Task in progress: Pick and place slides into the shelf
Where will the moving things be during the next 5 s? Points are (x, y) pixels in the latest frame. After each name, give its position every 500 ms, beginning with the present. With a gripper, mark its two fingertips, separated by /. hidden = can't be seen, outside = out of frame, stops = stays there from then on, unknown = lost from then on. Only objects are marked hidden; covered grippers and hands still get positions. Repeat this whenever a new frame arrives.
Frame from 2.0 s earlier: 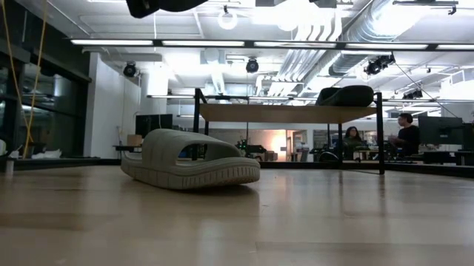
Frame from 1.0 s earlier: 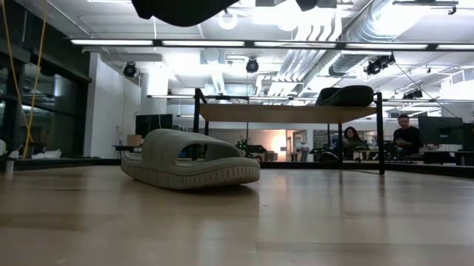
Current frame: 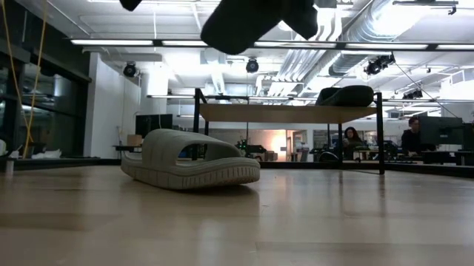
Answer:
black slide sandal: (248, 18) (271, 34) (286, 58) (293, 67) (299, 77) (305, 84) (309, 88) (313, 92) (311, 93) stops
robot's right gripper: (260, 8)/(260, 4) (278, 28)/(278, 25) (294, 51)/(294, 48) (293, 63)/(294, 60) (300, 72)/(300, 70) (310, 81)/(310, 79) (319, 88)/(319, 85) (315, 97)/(315, 94) (312, 103)/(312, 101) (311, 111)/(310, 99) (305, 107)/(305, 94)

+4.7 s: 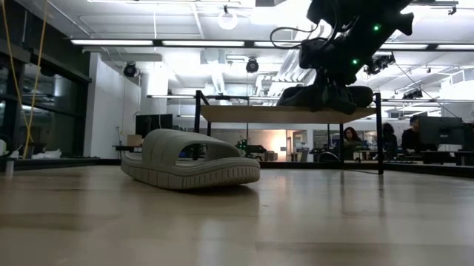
robot's left gripper: outside outside outside outside outside (159, 12)/outside (166, 49)/(160, 30) (165, 74)/(160, 52) (163, 92)/(159, 70) (170, 115)/(166, 93) (173, 131)/(170, 108)
robot's right gripper: (310, 110)/(309, 97) (303, 107)/(302, 95) (303, 90)/(303, 79) (287, 66)/(287, 59) (290, 45)/(286, 41) (284, 56)/(279, 51) (283, 68)/(278, 62) (283, 67)/(278, 62) (283, 59)/(278, 55) stops

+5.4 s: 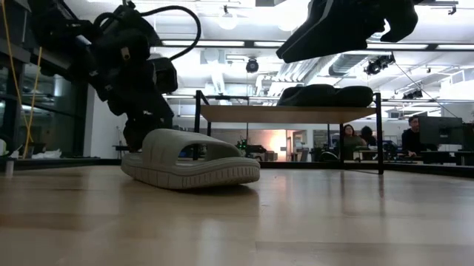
beige slide sandal: (189, 161) (188, 161) (189, 161) (192, 159) (197, 150) (226, 113) (250, 76) (260, 55) (263, 47) stops
robot's left gripper: (177, 143)/(174, 120) (178, 152)/(174, 128) (179, 139)/(178, 132) (181, 132)/(181, 131) (184, 123)/(183, 122) (209, 83)/(209, 83) (229, 50)/(229, 50) (244, 21)/(244, 21) (244, 15)/(244, 15) (244, 12)/(243, 12) (245, 16)/(244, 11)
robot's right gripper: (283, 58)/(278, 55) (282, 57)/(277, 54) (282, 57)/(277, 54) (283, 59)/(278, 55) (283, 61)/(279, 57) (279, 77)/(276, 63) (286, 41)/(283, 25) (287, 39)/(284, 22) (287, 39)/(284, 22) (286, 33)/(285, 29) (285, 32)/(285, 31)

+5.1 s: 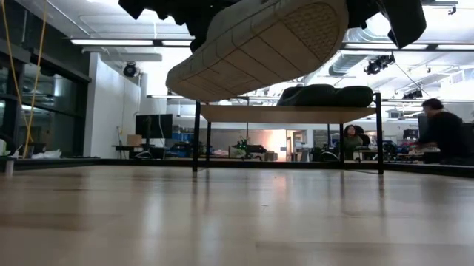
beige slide sandal: (259, 46) (261, 53) (271, 63) (273, 55) (272, 57) (269, 69) (262, 77) (260, 81) (264, 85) (266, 87) (267, 89)
robot's left gripper: (245, 20)/(243, 10) (249, 48)/(246, 18) (227, 43)/(225, 18) (193, 1)/outside outside stops
robot's right gripper: (285, 32)/(285, 32) (286, 32)/(286, 32) (294, 38)/(294, 38) (289, 32)/(289, 32) (285, 33)/(285, 33) (281, 49)/(281, 49) (267, 59)/(267, 59) (268, 67)/(268, 67) (275, 77)/(275, 77) (276, 77)/(276, 77) (279, 84)/(279, 84)

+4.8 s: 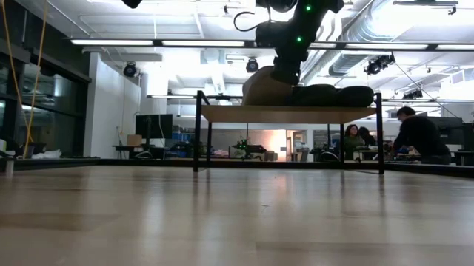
robot's left gripper: outside outside outside outside outside outside (141, 33)/(136, 26) (120, 31)/(116, 23) (104, 66)/(100, 60) (62, 87)/(53, 71) (9, 114)/outside
robot's right gripper: (279, 81)/(279, 81) (276, 87)/(276, 87) (274, 93)/(275, 86) (268, 93)/(271, 86) (265, 91)/(268, 84) (266, 79)/(268, 73) (264, 70)/(264, 66) (260, 49)/(258, 47) (262, 33)/(259, 32) (263, 33)/(260, 32) (267, 32)/(262, 32)

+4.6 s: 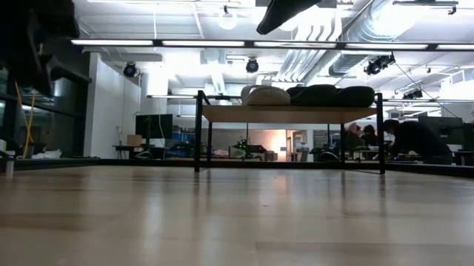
beige slide sandal: hidden hidden hidden hidden hidden hidden hidden hidden hidden (2, 74) (44, 40)
robot's left gripper: (51, 94)/(41, 77) outside outside outside outside outside outside outside outside outside outside
robot's right gripper: (263, 32)/(260, 32) (266, 34)/(262, 33) (270, 43)/(266, 42) (267, 41)/(264, 40) (264, 37)/(260, 37) (265, 35)/(261, 35) (264, 30)/(260, 31) (264, 30)/(260, 31) (263, 31)/(260, 30) (251, 13)/(248, 7) (249, 20)/(244, 6)

